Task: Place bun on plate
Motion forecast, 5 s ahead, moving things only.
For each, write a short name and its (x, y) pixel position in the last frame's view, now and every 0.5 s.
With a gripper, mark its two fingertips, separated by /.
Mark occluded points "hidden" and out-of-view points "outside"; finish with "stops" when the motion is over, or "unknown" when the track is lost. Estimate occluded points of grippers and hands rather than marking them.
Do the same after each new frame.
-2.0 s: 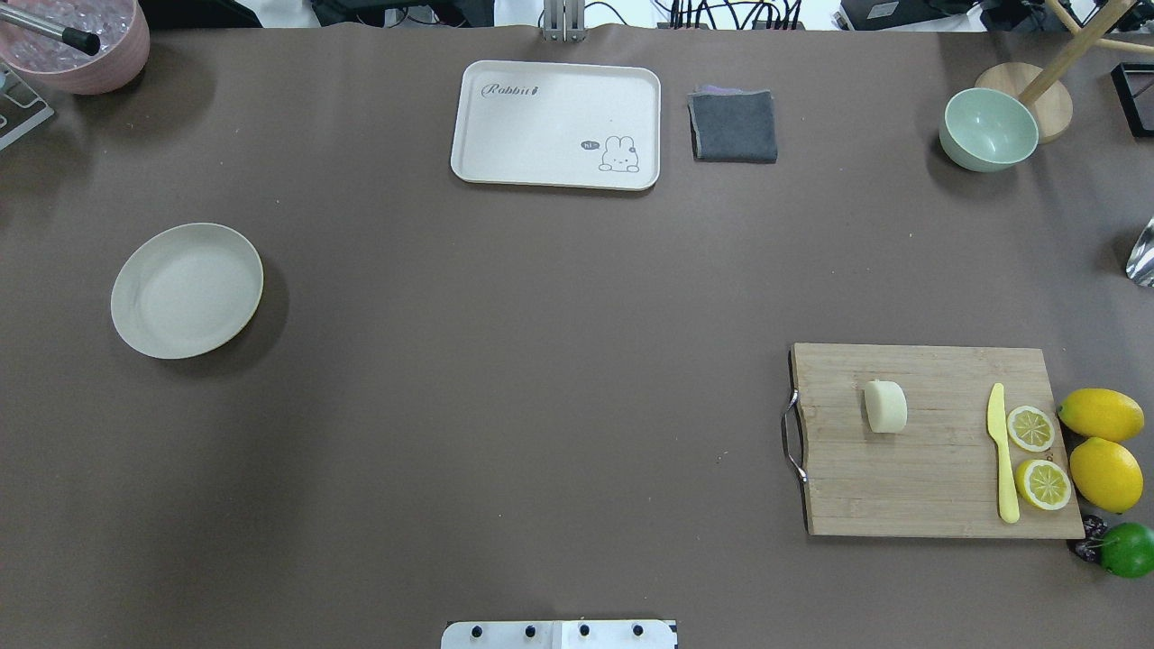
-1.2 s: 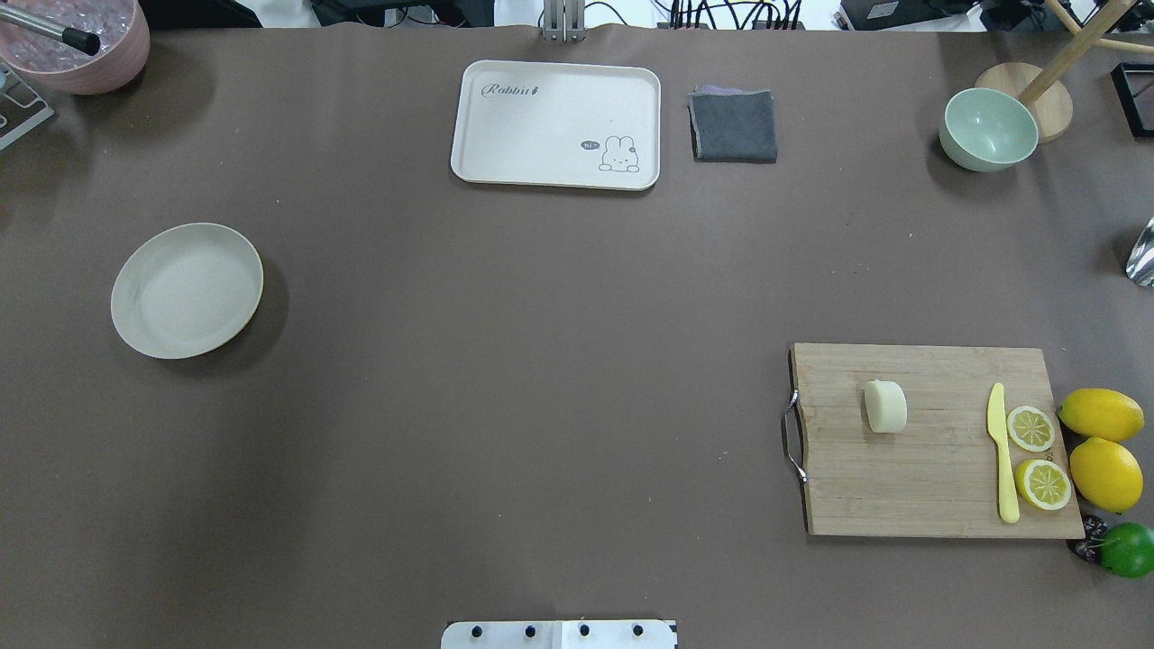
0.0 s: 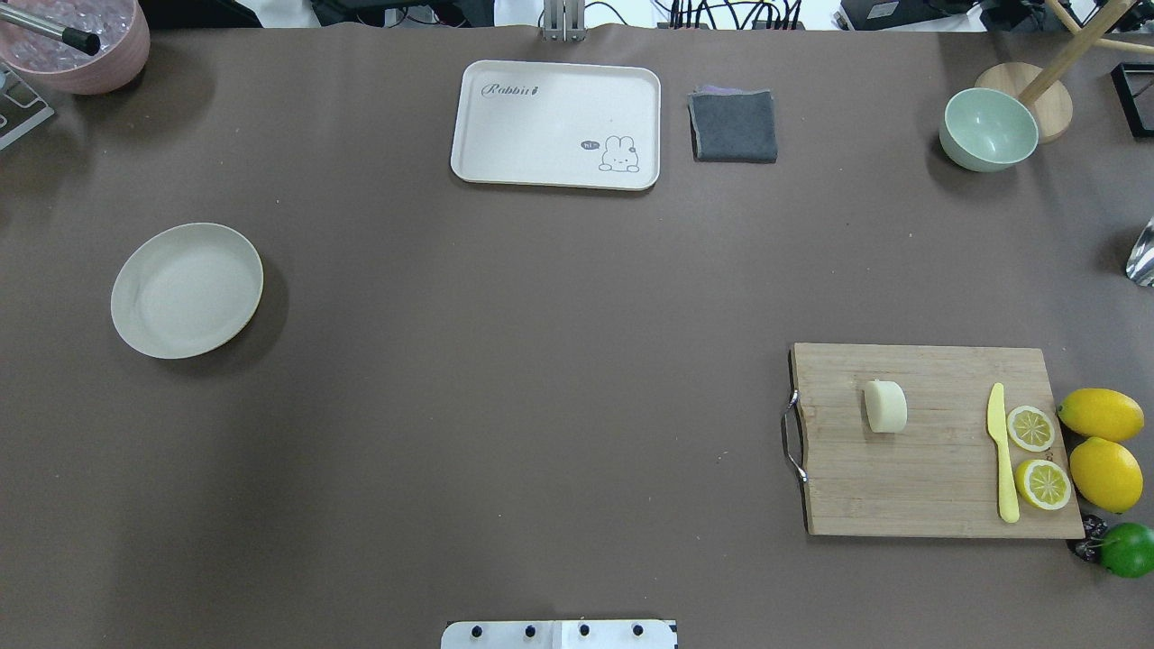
round cream plate: (188, 290) (188, 290) (188, 290) (188, 290) (188, 290) (188, 291) (196, 293) (204, 296) (235, 284) (350, 284) (470, 315)
robot's left gripper: outside outside outside outside (15, 240)/(76, 251) (70, 260)/(126, 271) (97, 273)/(150, 285) (133, 289)/(159, 294) (165, 271)/(170, 272) (254, 270)/(257, 269) (444, 342)/(447, 341)
robot's right gripper: outside outside outside outside outside outside outside outside outside (1078, 275)/(1135, 265) (906, 276)/(968, 269)

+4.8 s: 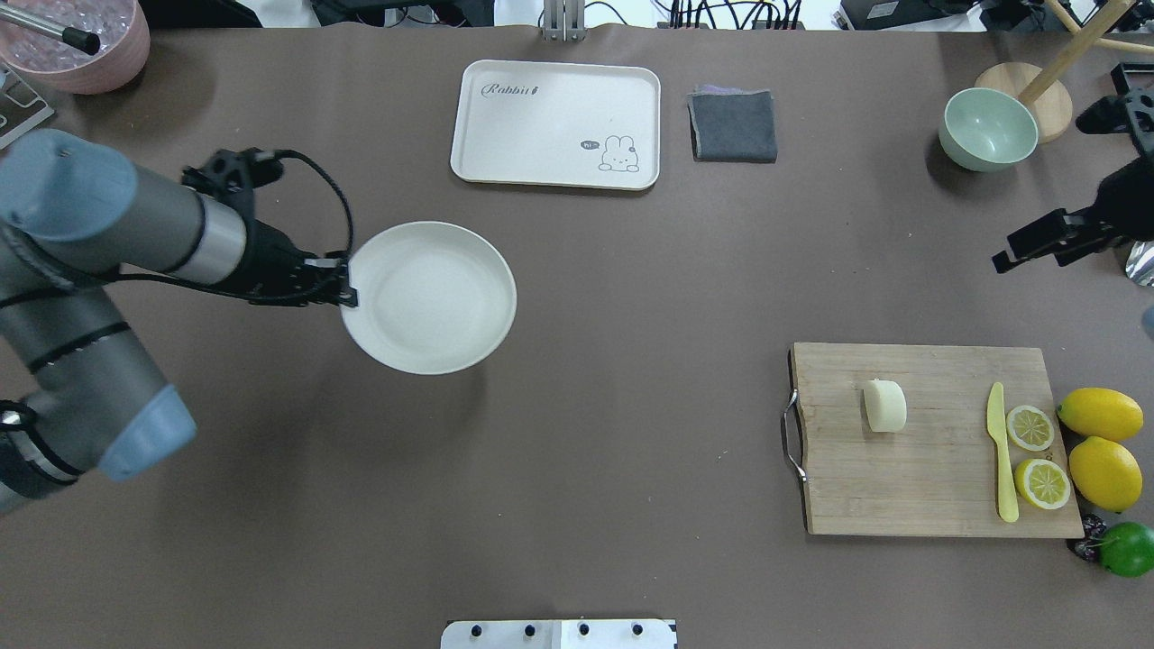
round cream plate: (427, 297) (517, 334) (575, 356) stops
white steamed bun: (885, 406) (885, 406) (885, 406) (884, 405) (879, 401) (875, 398) (795, 377) (665, 349) (599, 353) (584, 352) (584, 352)
robot's left gripper: (364, 306)/(367, 305) (489, 362)/(492, 361) (503, 360)/(507, 359) (484, 360)/(525, 351) (470, 360)/(531, 346) (468, 360)/(529, 346) (418, 322)/(477, 308) (234, 270)/(296, 256) (187, 266)/(249, 252) stops
robot's right gripper: (987, 267)/(1046, 260) (859, 312)/(921, 303) (864, 363)/(925, 353) (870, 388)/(932, 378) (862, 401)/(923, 395) (873, 401)/(893, 399) (801, 369)/(807, 368) (654, 342)/(660, 341) (592, 347)/(603, 346) (576, 346)/(598, 344) (550, 339)/(612, 335)

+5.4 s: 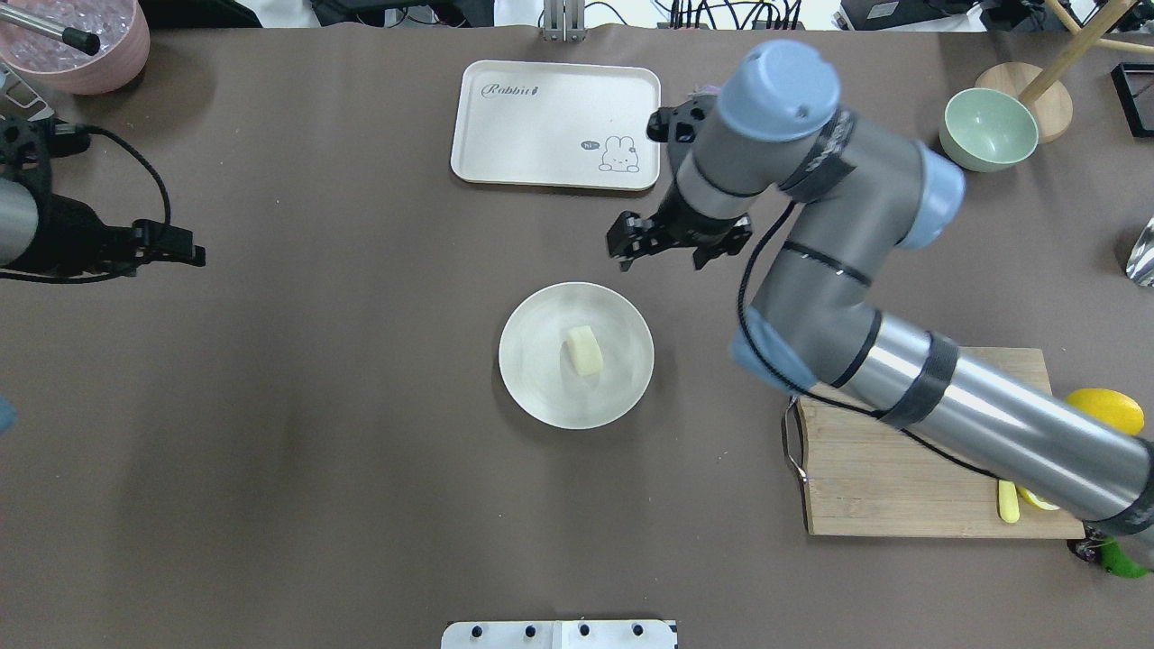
robot's left gripper: (138, 265)/(202, 256) outside outside outside outside outside outside outside outside outside outside
robot's right gripper: (625, 265)/(693, 264) (922, 189)/(982, 175) outside outside outside outside outside outside outside outside outside

